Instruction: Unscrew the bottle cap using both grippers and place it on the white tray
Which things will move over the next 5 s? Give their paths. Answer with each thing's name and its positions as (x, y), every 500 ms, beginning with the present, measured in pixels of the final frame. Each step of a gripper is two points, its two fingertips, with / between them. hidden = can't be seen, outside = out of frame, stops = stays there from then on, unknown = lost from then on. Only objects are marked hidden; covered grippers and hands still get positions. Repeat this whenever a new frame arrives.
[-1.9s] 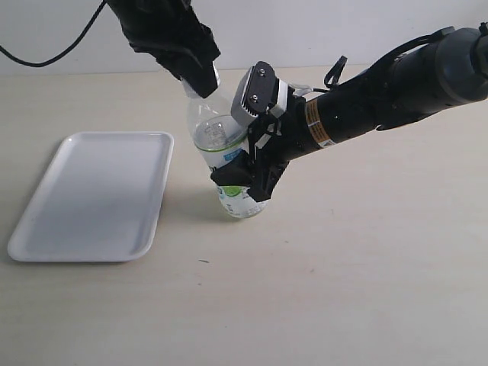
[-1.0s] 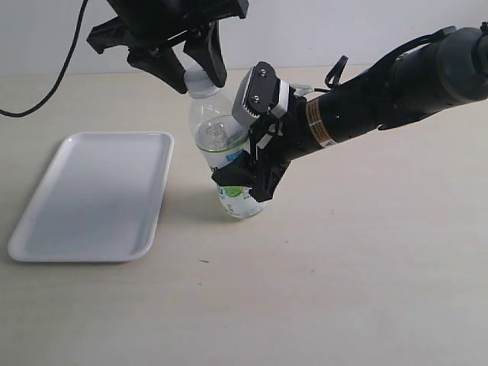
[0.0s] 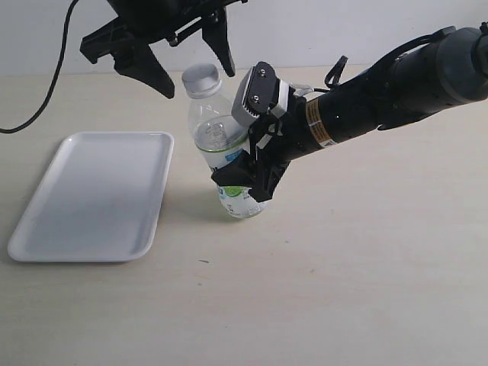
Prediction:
white bottle cap: (201, 79) (201, 79) (201, 79) (201, 79) (201, 79) (201, 79) (203, 78) (201, 66) (167, 94) (134, 122) (115, 160)
robot's left gripper: (174, 93)/(231, 73) (166, 77)/(222, 86) (196, 62)/(212, 106) (199, 61)/(206, 107) (199, 65)/(203, 101) (197, 69)/(205, 96) (192, 76)/(219, 88) (187, 71)/(222, 71) (141, 3)/(178, 10) (91, 77)/(123, 90) (103, 153)/(131, 164)

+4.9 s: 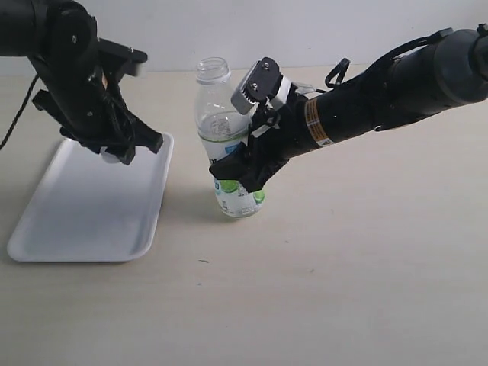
white bottle cap: (114, 153) (119, 190) (123, 191) stops
clear bottle with green and white label: (227, 141) (230, 140) (230, 140) (230, 140) (230, 142) (234, 144) (242, 145) (244, 150) (246, 148) stops
robot's left gripper: (102, 143)/(131, 154) (107, 181)/(134, 192) (109, 183)/(137, 194) (101, 138)/(143, 153) (129, 124)/(171, 136) (133, 119)/(174, 130) (133, 118)/(175, 130) (135, 118)/(173, 129) (127, 92)/(168, 103) (91, 97)/(92, 97) outside
robot's right gripper: (213, 173)/(230, 146) (213, 171)/(232, 146) (213, 171)/(232, 146) (213, 171)/(232, 145) (213, 173)/(233, 147) (214, 167)/(237, 139) (218, 167)/(243, 141) (221, 167)/(252, 135) (230, 164)/(267, 123) (233, 158)/(274, 118) (237, 159)/(280, 117)

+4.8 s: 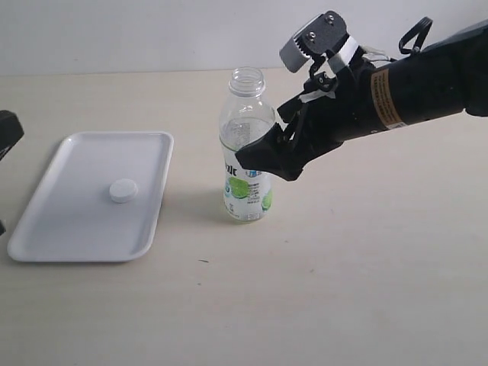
clear bottle with green and white label: (247, 147) (247, 147) (247, 147) (247, 147) (247, 147) (249, 143) (252, 131) (256, 127) stops
robot's left gripper: (19, 120)/(19, 120) outside outside outside outside stops
robot's right gripper: (237, 158)/(279, 116) (237, 159)/(280, 117) (236, 160)/(278, 118) (236, 160)/(278, 118) (236, 160)/(278, 118) (236, 160)/(278, 118) (272, 119)/(329, 90) (278, 87)/(342, 58) (477, 62)/outside outside outside

